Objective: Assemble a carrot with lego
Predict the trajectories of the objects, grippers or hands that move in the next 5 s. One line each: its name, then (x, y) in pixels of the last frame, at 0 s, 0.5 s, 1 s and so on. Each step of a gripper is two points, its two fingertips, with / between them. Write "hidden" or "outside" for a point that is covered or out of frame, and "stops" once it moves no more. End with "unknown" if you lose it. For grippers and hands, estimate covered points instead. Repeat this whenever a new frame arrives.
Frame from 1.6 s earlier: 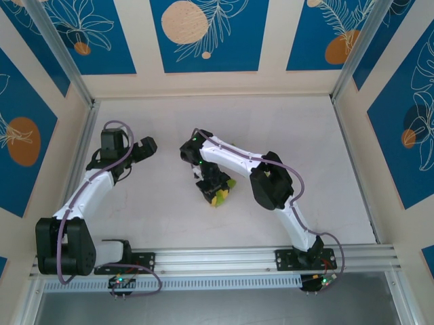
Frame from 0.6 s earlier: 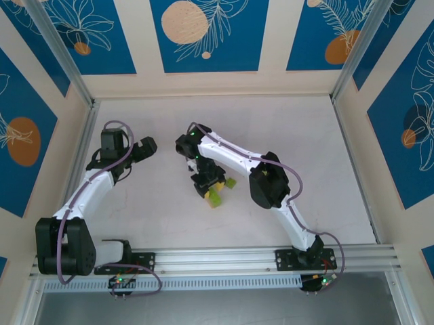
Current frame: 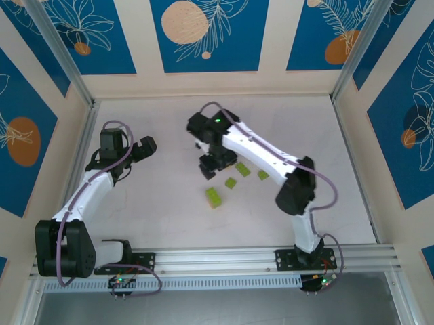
small green lego brick: (231, 183) (231, 183) (231, 183) (231, 183) (231, 183) (231, 181) (226, 182) (217, 186) (215, 189) (214, 192) (214, 193)
robot's right gripper: (213, 176)/(225, 167) (228, 186)/(240, 179) (224, 185)/(236, 178) (225, 185)/(235, 179) (227, 185)/(234, 181) (229, 183)/(235, 180) (221, 187)/(228, 183) (213, 189)/(220, 186) (211, 192)/(217, 189) stops

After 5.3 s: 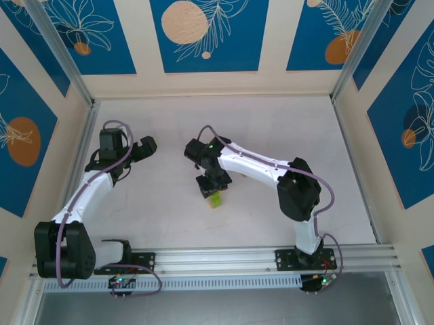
orange lego stack: (214, 201) (214, 201) (214, 201) (214, 201) (212, 199) (203, 186) stops
long green lego brick: (214, 196) (214, 196) (214, 196) (214, 196) (212, 194) (203, 181) stops
small green lego brick: (214, 194) (214, 195) (214, 195) (214, 195) (212, 192) (202, 179) stops
robot's right gripper: (210, 196)/(217, 192) (210, 195)/(217, 192) (210, 195)/(217, 192) (210, 196)/(217, 193) (210, 195)/(216, 191) (198, 179)/(204, 174) (199, 182)/(203, 176) (197, 185)/(205, 176) (200, 172)/(212, 161) (235, 162)/(248, 156) (235, 170)/(248, 165)

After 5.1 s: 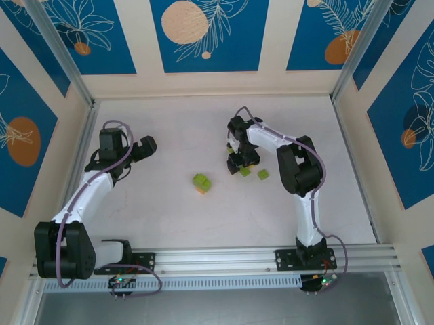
long green lego brick: (242, 169) (242, 169) (232, 166) (218, 164) (204, 170) (203, 173) (203, 174) (203, 175) stops
robot's right gripper: (236, 172)/(248, 167) (239, 172)/(247, 168) (239, 171)/(244, 169) (214, 165)/(220, 161) (200, 174)/(205, 169) (202, 177)/(207, 172) (202, 179)/(207, 174) (201, 179)/(206, 174) stops

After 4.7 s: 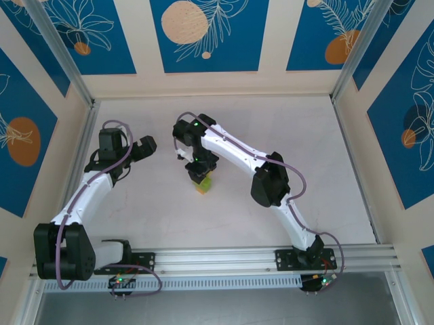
orange lego stack: (202, 188) (202, 188) (202, 188) (202, 188) (202, 188) (202, 188) (202, 188) (202, 188) (204, 193) (210, 205) (212, 215)
long green lego brick: (202, 183) (202, 183) (201, 183) (201, 183) (201, 183) (202, 183) (202, 183) (201, 183) (203, 188) (210, 201) (211, 211)
long green lego brick: (203, 177) (202, 178) (201, 178) (200, 179) (201, 179) (201, 179) (201, 179) (201, 179) (203, 184) (210, 197) (211, 207)
robot's right gripper: (201, 182)/(206, 177) (200, 183)/(206, 178) (199, 183)/(205, 179) (198, 182)/(204, 178) (199, 181)/(204, 176) (200, 182)/(205, 177) (201, 183)/(206, 178) (201, 183)/(206, 178) (205, 187)/(209, 182) (212, 199)/(215, 192) (212, 211)/(214, 204)

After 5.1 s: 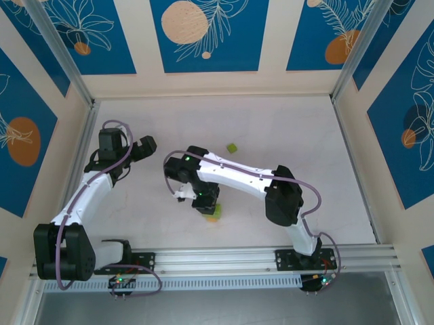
robot's right gripper: (213, 211)/(214, 204) (211, 210)/(212, 203) (211, 210)/(213, 203) (211, 211)/(213, 203) (210, 212)/(211, 205) (210, 215)/(212, 202) (208, 207)/(210, 190) (245, 155)/(260, 146) (253, 169)/(268, 164) (255, 175)/(267, 171) (258, 177)/(267, 175)

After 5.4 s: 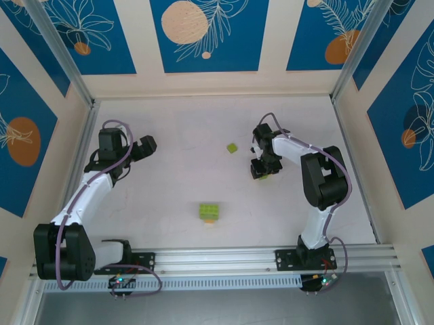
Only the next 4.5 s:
small green lego brick: (262, 175) (262, 174) (261, 174) (260, 172) (257, 173) (254, 174) (254, 174) (251, 174) (248, 174) (245, 176)
robot's left gripper: (132, 151)/(151, 142) (132, 151)/(151, 142) (145, 148)/(163, 143) (185, 178)/(197, 194) (199, 189)/(208, 212) (198, 194)/(208, 215) (203, 197)/(211, 217) (208, 204)/(212, 225) (209, 205)/(212, 223) (207, 204)/(210, 217)
robot's right gripper: (258, 176)/(267, 174) (258, 176)/(267, 174) (258, 175)/(265, 174) (257, 174)/(263, 173) (254, 175)/(260, 173) (252, 175)/(258, 174) (252, 177)/(258, 175) (249, 178)/(255, 176) (245, 176)/(251, 174) (243, 178)/(249, 176)

